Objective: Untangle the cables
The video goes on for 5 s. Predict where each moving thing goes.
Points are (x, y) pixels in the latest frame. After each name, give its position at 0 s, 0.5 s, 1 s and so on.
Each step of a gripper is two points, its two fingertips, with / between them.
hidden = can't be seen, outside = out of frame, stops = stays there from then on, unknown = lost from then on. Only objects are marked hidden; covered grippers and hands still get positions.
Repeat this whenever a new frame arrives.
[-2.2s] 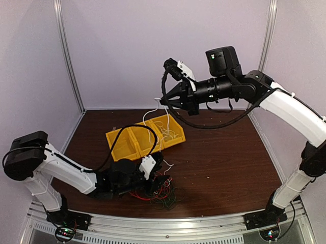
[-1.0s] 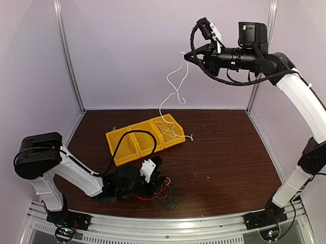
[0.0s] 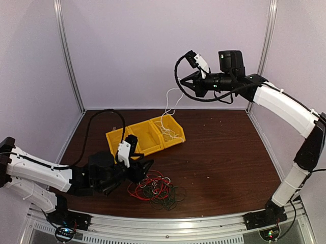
white cable: (171, 114) (169, 118) (169, 124) (169, 130) (169, 132) stops
robot's left gripper: (144, 155)/(153, 160) (127, 156)/(137, 160) (123, 158)/(133, 162) (124, 160)/(134, 164) (125, 162)/(135, 166) (126, 163)/(138, 167) (138, 169)/(147, 173) (145, 176)/(152, 179) stops
robot's right gripper: (181, 82)/(181, 82) (175, 92)/(175, 92) (172, 108)/(172, 108) (170, 125)/(170, 125) (171, 124)/(174, 122) (182, 115)/(185, 112) (186, 157)/(187, 154) (173, 178)/(174, 176) (167, 179)/(168, 178) stops

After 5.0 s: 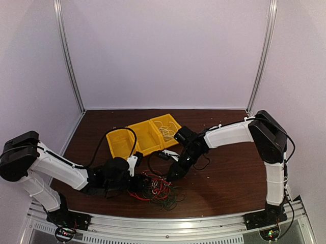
white cable: (157, 184) (159, 181) (158, 155) (156, 134) (157, 136) (159, 132) (163, 104) (205, 51) (173, 85) (177, 102) (177, 116)
red cable: (151, 185) (152, 184) (154, 172) stops
red cable: (149, 188) (150, 187) (153, 175) stops
dark green cable: (164, 195) (164, 195) (163, 180) (165, 174) stops
robot's left gripper: (145, 177)/(151, 179) (145, 177)/(151, 179) (145, 179)/(151, 181) (142, 180)/(147, 182) (137, 157)/(146, 163) (157, 142)/(168, 149) (161, 156)/(168, 161) (156, 167)/(162, 171) (163, 166)/(169, 172) (154, 159)/(163, 165) (130, 156)/(139, 160)
robot's right gripper: (168, 181)/(169, 179) (168, 182)/(168, 182) (163, 142)/(163, 142) (164, 115)/(164, 115) (164, 117)/(164, 117) (163, 114)/(163, 114) (171, 77)/(171, 77) (204, 28)/(204, 28) (191, 67)/(191, 67) (190, 75)/(190, 75) (182, 98)/(182, 98)

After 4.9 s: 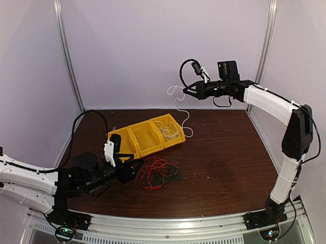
white cable: (179, 114) (173, 121) (169, 126) (168, 127) stops
robot's left gripper: (134, 156)/(143, 160) (128, 159)/(138, 162) (129, 161)/(139, 164) (128, 160)/(138, 163) (128, 160)/(139, 164) (139, 164)/(153, 169) (151, 161)/(161, 165) (146, 162)/(157, 165) (130, 163)/(142, 165) (149, 160)/(157, 165) (154, 163)/(160, 168)
robot's right gripper: (184, 91)/(184, 91) (180, 101)/(180, 101) (174, 117)/(174, 117) (172, 118)/(172, 118) (173, 122)/(177, 121) (185, 135)/(187, 132) (185, 155)/(186, 150) (176, 164)/(177, 157) (165, 165)/(165, 157) (172, 156)/(172, 148) (184, 153)/(185, 147)

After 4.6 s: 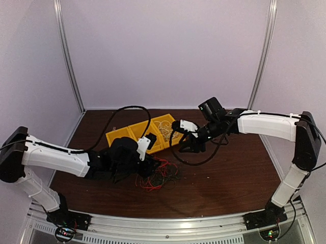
red cable: (156, 171) (156, 171) (154, 162) (151, 151) (144, 126) (133, 123) (151, 143) (144, 137) (124, 117) (94, 84) (120, 120)
dark green cable: (165, 174) (165, 174) (163, 170) (161, 165) (159, 150) (163, 156) (167, 172) (166, 173) stops
robot's left gripper: (153, 158)/(160, 163) (154, 163)/(159, 167) (156, 162)/(157, 162) (153, 143)/(154, 143) (130, 88)/(131, 88) (119, 83)/(119, 83) (142, 115)/(142, 116) (134, 108)/(135, 108) (114, 80)/(114, 80) (74, 36)/(74, 36) (108, 86)/(109, 86)
robot's right gripper: (179, 152)/(179, 145) (184, 154)/(185, 149) (179, 162)/(180, 152) (173, 172)/(174, 167) (182, 158)/(182, 158) (193, 154)/(193, 154) (192, 156)/(192, 143) (165, 176)/(163, 163) (148, 171)/(148, 164) (149, 171)/(150, 165) (173, 149)/(173, 138)

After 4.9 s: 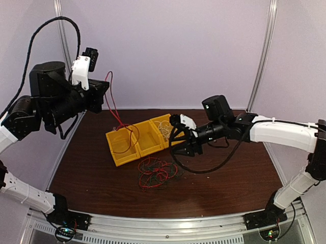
red cable: (120, 119) (122, 126) (123, 133) (123, 133) (122, 130) (123, 133) (122, 140) (125, 144) stops
robot's left gripper: (107, 84)/(108, 84) (113, 96)/(113, 96) (118, 102)/(119, 102) (115, 105)/(116, 105) (113, 100)/(114, 100) (115, 117)/(116, 117) (112, 127)/(112, 127) (124, 138)/(124, 138) (119, 140)/(126, 140) (132, 129)/(142, 131) (142, 139)/(154, 142)
robot's right gripper: (170, 152)/(170, 141) (194, 142)/(197, 131) (194, 143)/(197, 133) (193, 145)/(196, 135) (193, 145)/(196, 135) (193, 147)/(195, 138) (190, 152)/(193, 143) stops

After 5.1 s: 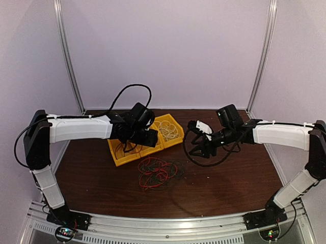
red cable: (127, 145) (127, 145) (125, 145) (123, 145) (119, 144) (117, 144) (122, 146) stops
robot's left gripper: (145, 139)/(157, 141) (145, 140)/(158, 139) (138, 144)/(152, 143) (139, 144)/(147, 143) (136, 136)/(136, 136) (121, 146)/(121, 146) (135, 133)/(136, 133) (125, 145)/(125, 145) (122, 130)/(131, 129) (128, 140)/(136, 141) (128, 155)/(136, 156)
robot's right gripper: (189, 154)/(191, 144) (189, 154)/(191, 144) (190, 156)/(192, 146) (190, 157)/(192, 147) (190, 157)/(192, 147) (190, 158)/(192, 148) (190, 159)/(191, 149) (189, 160)/(191, 151) (185, 160)/(186, 149) (170, 186)/(167, 175) (164, 193)/(163, 182)

